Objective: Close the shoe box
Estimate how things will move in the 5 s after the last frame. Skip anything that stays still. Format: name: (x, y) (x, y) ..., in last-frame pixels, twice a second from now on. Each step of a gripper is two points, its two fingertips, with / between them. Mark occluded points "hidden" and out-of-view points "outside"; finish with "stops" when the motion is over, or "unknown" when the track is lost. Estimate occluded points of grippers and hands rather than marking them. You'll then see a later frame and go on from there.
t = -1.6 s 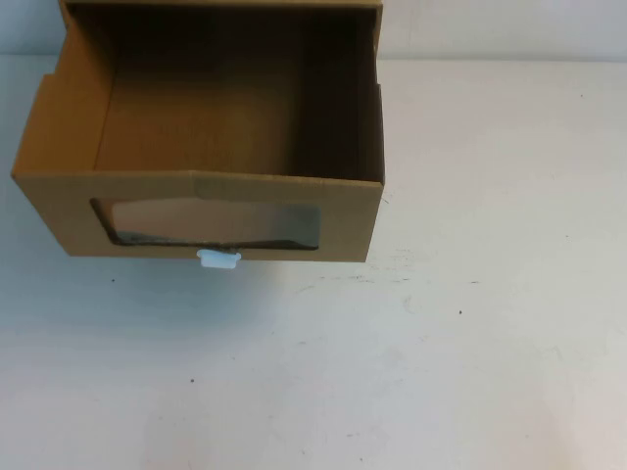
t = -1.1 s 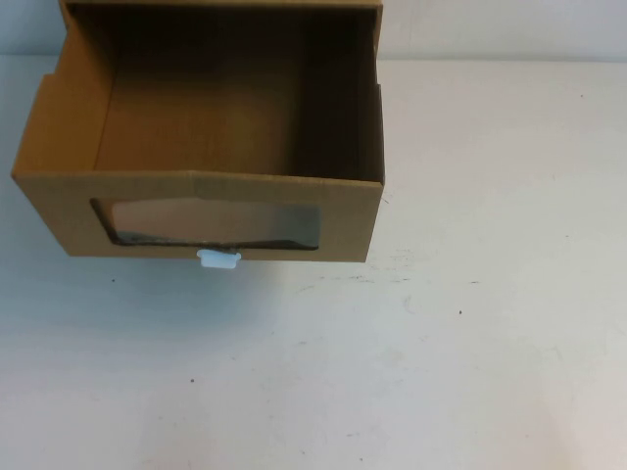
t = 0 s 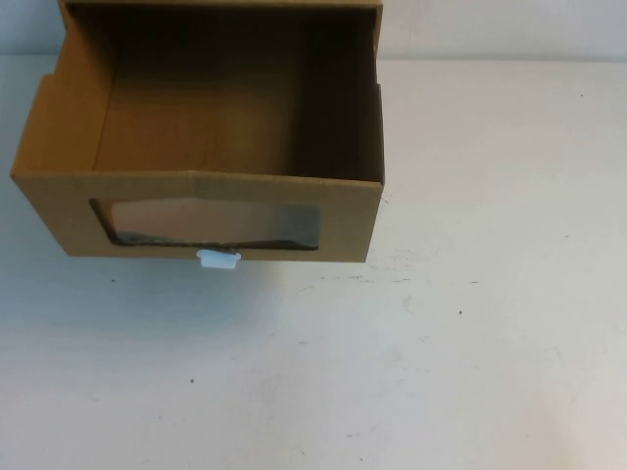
brown cardboard shoe box drawer: (202, 136) (202, 136) (202, 136) (202, 136) (202, 136) (202, 136) (202, 136) (202, 136) (202, 136) (204, 130) (208, 119)
black robot gripper: outside outside outside outside outside (590, 441)/(594, 427) (507, 412)/(508, 397) (369, 365)/(366, 346) (231, 318)/(224, 296) (175, 271)/(168, 249) (174, 224)/(168, 204)

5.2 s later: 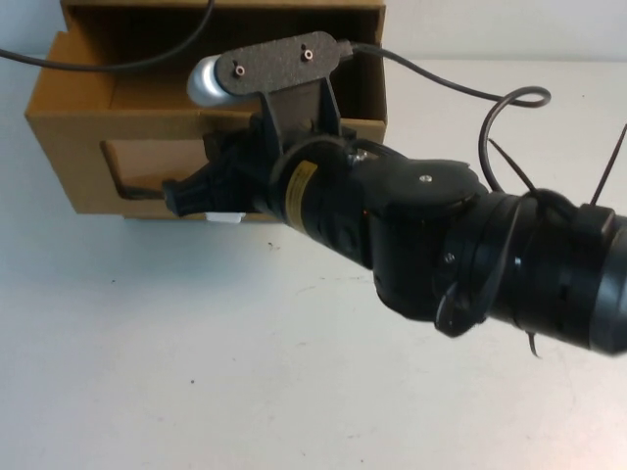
brown cardboard shoe box drawer: (210, 115) (218, 95) (222, 87) (226, 80) (224, 77) (219, 67) stops
black robot gripper: (173, 206)/(168, 186) (182, 125)/(177, 107) (179, 107)/(175, 91) (183, 89)/(180, 75) (184, 55)/(181, 41) (265, 12)/(269, 3) (351, 145)/(358, 131) (405, 233)/(414, 216) (408, 242)/(416, 225) (429, 222)/(438, 205) outside

